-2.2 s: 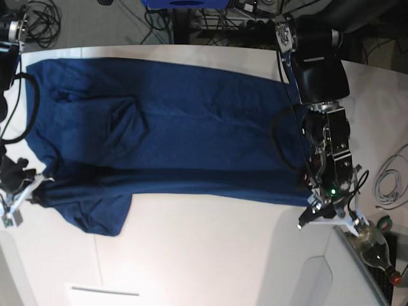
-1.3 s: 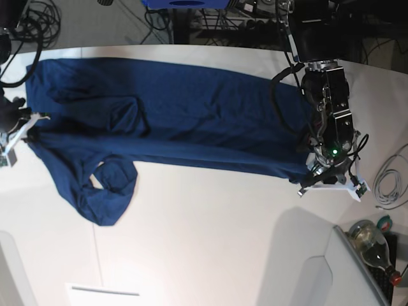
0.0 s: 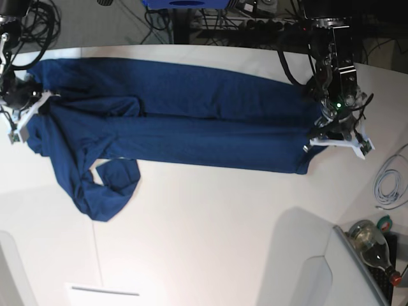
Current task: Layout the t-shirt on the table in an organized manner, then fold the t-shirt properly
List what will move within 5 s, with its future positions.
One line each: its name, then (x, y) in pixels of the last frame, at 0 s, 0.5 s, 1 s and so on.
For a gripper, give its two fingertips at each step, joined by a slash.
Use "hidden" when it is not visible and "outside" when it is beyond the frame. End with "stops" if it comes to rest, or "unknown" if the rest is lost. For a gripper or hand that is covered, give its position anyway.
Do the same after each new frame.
robot's left gripper: (336, 137)/(336, 138) (337, 127)/(337, 127) (336, 124)/(335, 124) (340, 121)/(332, 127) (324, 167)/(317, 171) (326, 134)/(326, 134) (352, 144)/(352, 144) (318, 147)/(317, 147) (335, 135)/(335, 135) (340, 141)/(340, 141) (369, 123)/(369, 123)
robot's right gripper: (45, 115)/(45, 115) (47, 109)/(47, 109) (47, 109)/(47, 109) (48, 109)/(42, 108) (36, 136)/(29, 136) (41, 132)/(41, 132) (34, 155)/(34, 155) (73, 205)/(57, 204) (75, 195)/(61, 193) (74, 196)/(74, 196) (85, 170)/(85, 170)

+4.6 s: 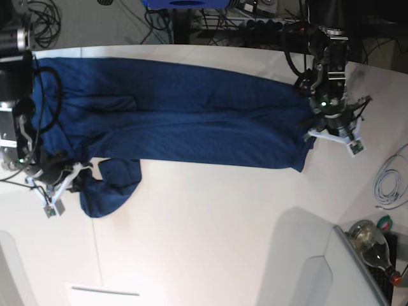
dark blue t-shirt: (157, 118) (160, 116) (161, 115) (161, 115) (161, 115) (163, 114) stops
robot's left gripper: (347, 135)/(347, 135) (371, 122)/(371, 122) (372, 124)/(371, 124) (383, 99)/(383, 99) (389, 92)/(389, 92) (389, 93)/(389, 93) (387, 88)/(387, 88) (388, 86)/(388, 86) (389, 82)/(388, 82) (392, 80)/(392, 80) (379, 102)/(379, 102)
robot's right gripper: (79, 193)/(78, 193) (90, 157)/(89, 157) (115, 127)/(97, 132) (106, 190)/(90, 191) (101, 190)/(100, 190) (167, 160)/(167, 161) (217, 124)/(206, 135) (207, 146)/(192, 157) (206, 142)/(205, 143) (243, 132)/(243, 133) (228, 127)/(209, 148)

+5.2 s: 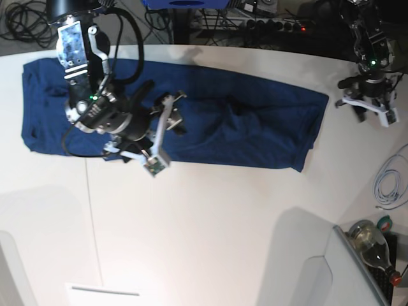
dark blue t-shirt: (164, 113) (164, 113) (177, 111) (190, 110) (195, 109) (187, 111) (178, 112) stops
robot's left gripper: (373, 113)/(359, 119) (339, 121)/(307, 128) (311, 134)/(291, 138) (340, 111)/(338, 111) (299, 122)/(296, 122) (243, 122)/(241, 121) (221, 125)/(219, 125) (210, 130)/(207, 129) (204, 134)/(190, 131) (261, 161)/(245, 160) (395, 81)/(394, 82)
robot's right gripper: (184, 137)/(161, 153) (170, 137)/(146, 150) (170, 137)/(146, 150) (151, 144)/(127, 155) (135, 149)/(111, 158) (134, 149)/(110, 157) (134, 149)/(110, 157) (134, 148)/(110, 157) (134, 149)/(110, 157) (139, 146)/(115, 156) (242, 99)/(229, 121)

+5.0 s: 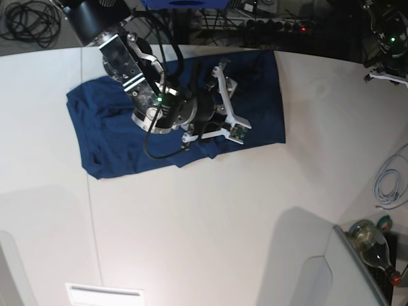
dark blue t-shirt: (177, 112) (177, 112) (177, 112) (177, 112) (176, 112) (176, 112) (175, 112) (176, 112) (177, 113) (193, 123) (194, 121)
robot's left gripper: (395, 81)/(394, 82) (396, 77)/(396, 77) (395, 77)/(395, 78) (389, 71)/(389, 71) (382, 80)/(382, 81) (383, 79)/(383, 79) (384, 77)/(384, 78) (333, 95)/(332, 95) (254, 116)/(254, 116) (272, 127)/(272, 127) (316, 127)/(316, 127)
robot's right gripper: (242, 99)/(229, 121) (240, 119)/(224, 136) (232, 118)/(224, 127) (204, 108)/(203, 110) (200, 92)/(187, 108) (227, 125)/(226, 126) (190, 153)/(190, 154) (167, 151)/(166, 151) (89, 155)/(81, 157) (89, 141)/(69, 135) (102, 144)/(83, 138)

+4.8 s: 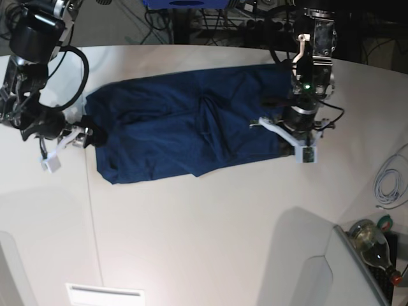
dark blue t-shirt: (193, 121) (195, 121) (196, 120) (195, 120) (195, 120) (197, 120) (198, 120) (200, 120) (201, 120) (204, 118) (207, 117)
robot's left gripper: (284, 151)/(283, 151) (318, 119)/(318, 119) (298, 137)/(298, 137) (300, 137)/(300, 137) (298, 144)/(298, 144) (290, 144)/(290, 144) (306, 127)/(306, 127) (276, 137)/(276, 137) (252, 141)/(251, 141) (246, 141)/(246, 141) (246, 141)/(245, 141)
robot's right gripper: (102, 147)/(83, 141) (116, 136)/(97, 134) (132, 137)/(113, 135) (99, 142)/(81, 137) (136, 138)/(117, 135) (141, 136)/(123, 134) (138, 133)/(128, 132) (133, 142)/(130, 142) (174, 139)/(170, 141) (204, 130)/(201, 131) (216, 133)/(213, 134)

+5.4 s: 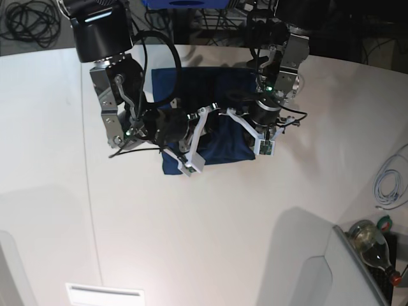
robot's left gripper: (246, 141)/(246, 141) (248, 142)/(248, 142) (250, 142)/(250, 142) (249, 139)/(249, 139) (255, 139)/(254, 139) (283, 138)/(283, 138) (308, 132)/(307, 132) (329, 107)/(329, 107) (329, 108)/(328, 108) (329, 107)/(329, 108) (332, 103)/(332, 103)
robot's right gripper: (215, 129)/(212, 130) (215, 129)/(212, 130) (215, 136)/(212, 138) (215, 130)/(212, 131) (215, 127)/(212, 128) (215, 127)/(212, 128) (215, 127)/(212, 128) (215, 128)/(212, 129) (224, 125)/(221, 126) (225, 127)/(221, 129) (259, 114)/(241, 128)

